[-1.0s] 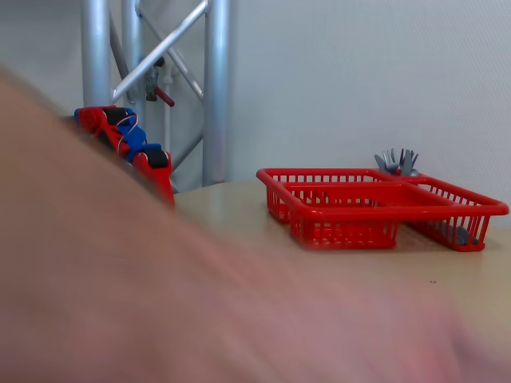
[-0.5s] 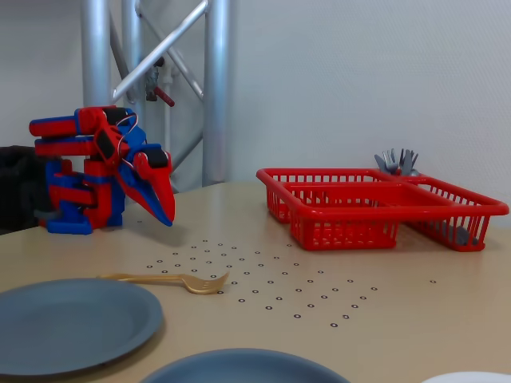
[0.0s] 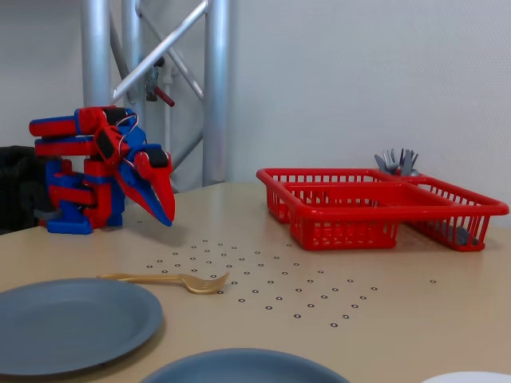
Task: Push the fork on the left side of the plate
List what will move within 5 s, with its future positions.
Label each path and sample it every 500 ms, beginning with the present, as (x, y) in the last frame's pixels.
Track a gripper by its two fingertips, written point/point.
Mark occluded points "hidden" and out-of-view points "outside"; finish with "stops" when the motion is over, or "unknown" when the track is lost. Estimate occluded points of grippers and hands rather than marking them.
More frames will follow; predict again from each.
gripper: (174, 232)/(174, 232) (174, 232)/(174, 232) (193, 222)/(193, 222) (203, 240)/(203, 240) (227, 255)/(227, 255) (227, 272)/(227, 272) (220, 283)/(220, 283) (218, 287)/(218, 287) (210, 287)/(210, 287) (203, 289)/(203, 289) (218, 280)/(218, 280)

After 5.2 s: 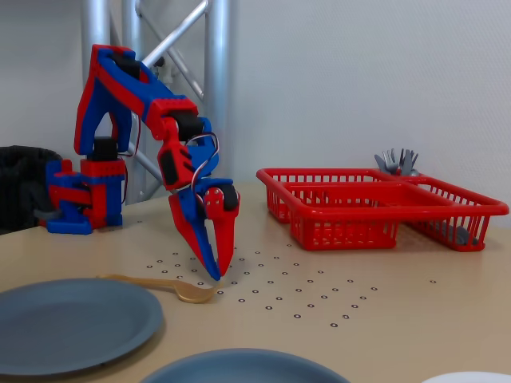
gripper: (221, 279)/(221, 279) (225, 291)/(225, 291) (210, 297)/(210, 297) (208, 299)/(208, 299) (205, 300)/(205, 300) (217, 274)/(217, 274) (214, 197)/(214, 197) (179, 223)/(179, 223) (174, 232)/(174, 232) stops

